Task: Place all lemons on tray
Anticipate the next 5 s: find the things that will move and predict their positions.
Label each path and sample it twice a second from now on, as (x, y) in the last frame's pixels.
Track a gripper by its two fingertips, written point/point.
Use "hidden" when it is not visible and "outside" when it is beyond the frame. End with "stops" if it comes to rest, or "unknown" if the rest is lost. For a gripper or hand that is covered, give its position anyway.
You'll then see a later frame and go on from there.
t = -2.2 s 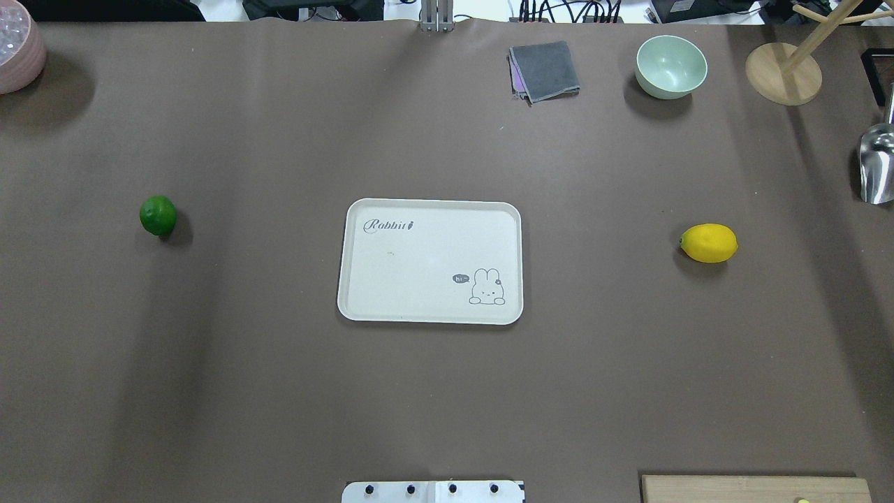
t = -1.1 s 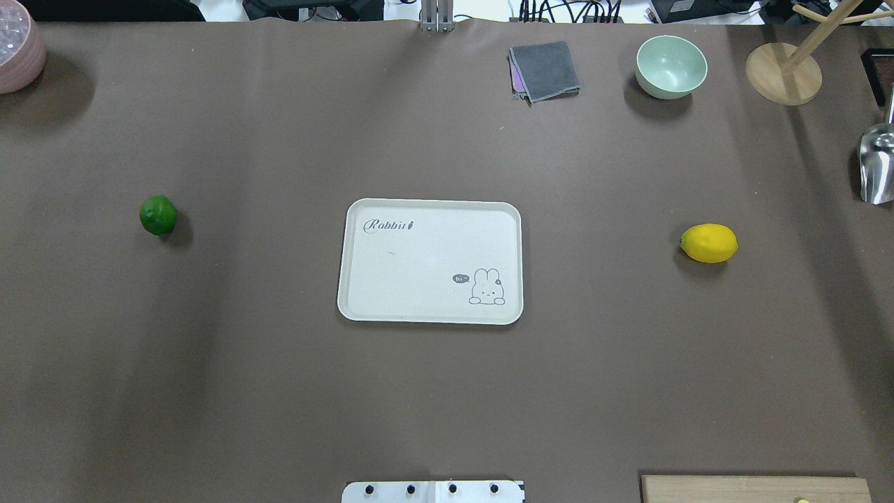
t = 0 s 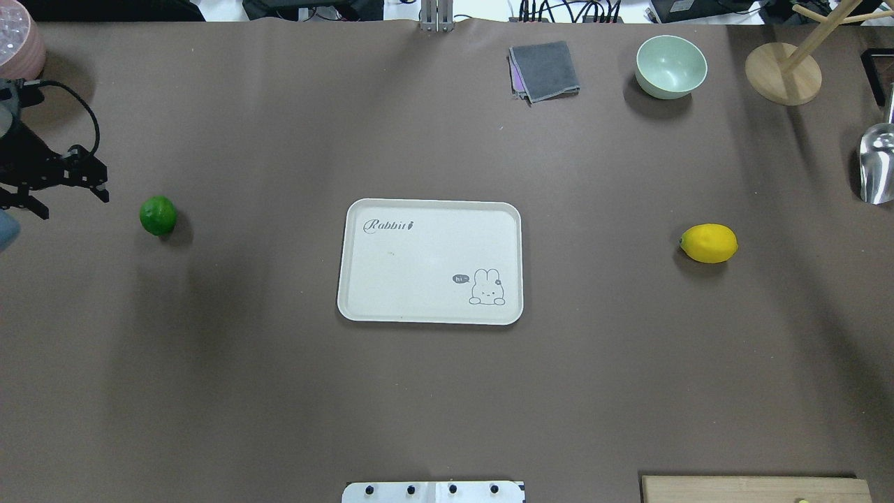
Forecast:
green lemon: (158, 215) (158, 215) (158, 215) (157, 216) (154, 212) (147, 190) (140, 167) (196, 153) (274, 158) (314, 179) (360, 215)
yellow lemon: (708, 243) (708, 243) (708, 243) (708, 243) (708, 243) (708, 243) (708, 243) (708, 243) (708, 243) (704, 238) (688, 219)
robot's left gripper: (49, 214)/(106, 199) (89, 203)/(143, 194) (121, 215)/(174, 209) (127, 219)/(176, 214) (144, 221)/(170, 219) (129, 204)/(156, 199) (115, 177)/(147, 172) (184, 162)/(216, 156) (278, 172)/(308, 163) (338, 222)/(365, 211) (366, 241)/(390, 228)
robot's right gripper: outside (825, 231)/(865, 206) (775, 241)/(802, 205) (749, 239)/(763, 198) (728, 247)/(739, 206) (715, 249)/(724, 209) (705, 251)/(714, 210) (704, 254)/(710, 213) (705, 258)/(710, 218) (703, 259)/(707, 226) (697, 248)/(701, 219)

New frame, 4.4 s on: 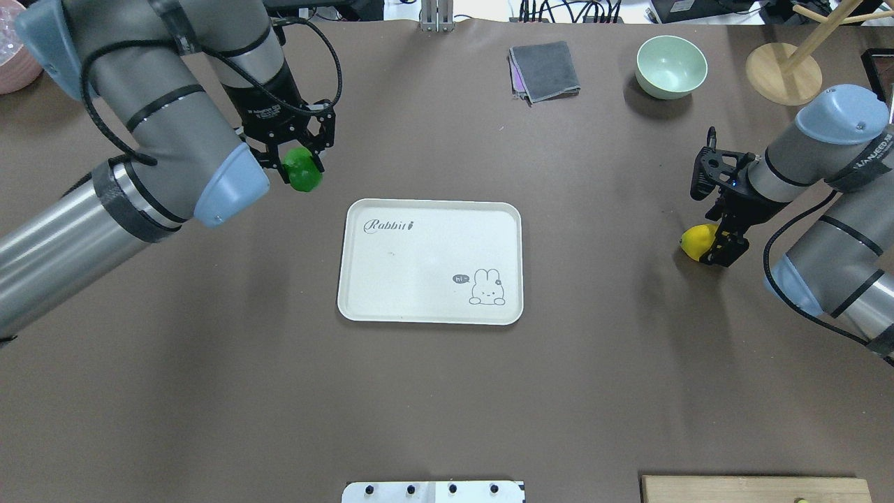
green lemon: (302, 169) (348, 205) (390, 238) stops
yellow lemon: (708, 243) (692, 224) (674, 205) (638, 186) (601, 175) (557, 202) (518, 220) (501, 234) (499, 242) stops
robot's left gripper: (325, 209)/(353, 198) (360, 238)/(384, 226) (379, 247)/(402, 232) (361, 260)/(406, 233) (256, 240)/(312, 228) (112, 203)/(172, 202) outside/(27, 205) outside outside outside outside
robot's right gripper: (704, 261)/(709, 223) (701, 252)/(704, 223) (666, 220)/(670, 190) (619, 186)/(624, 156) (576, 196)/(595, 176) (527, 211)/(556, 201) (491, 224)/(524, 218) (481, 237)/(513, 230) (479, 245)/(511, 238) (478, 235)/(522, 225) (511, 190)/(556, 183)

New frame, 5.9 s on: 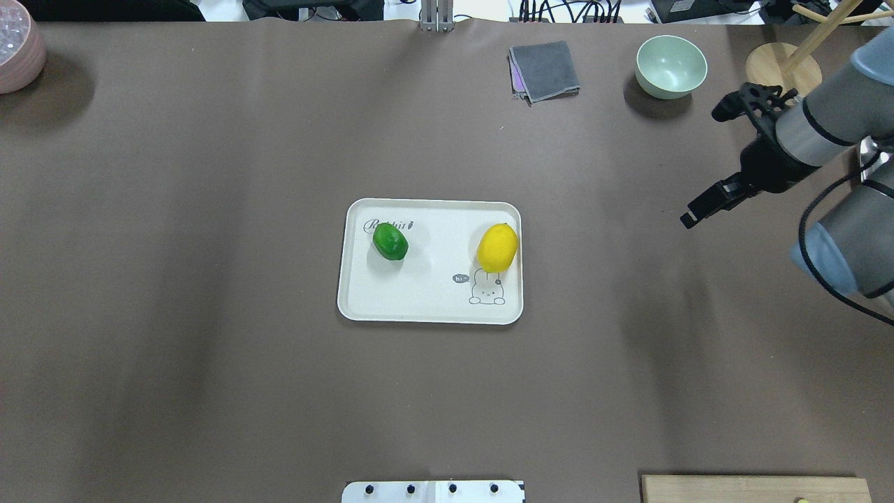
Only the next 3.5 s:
robot's right gripper: (683, 221)/(721, 205) (803, 238)/(847, 223) outside outside outside outside stops

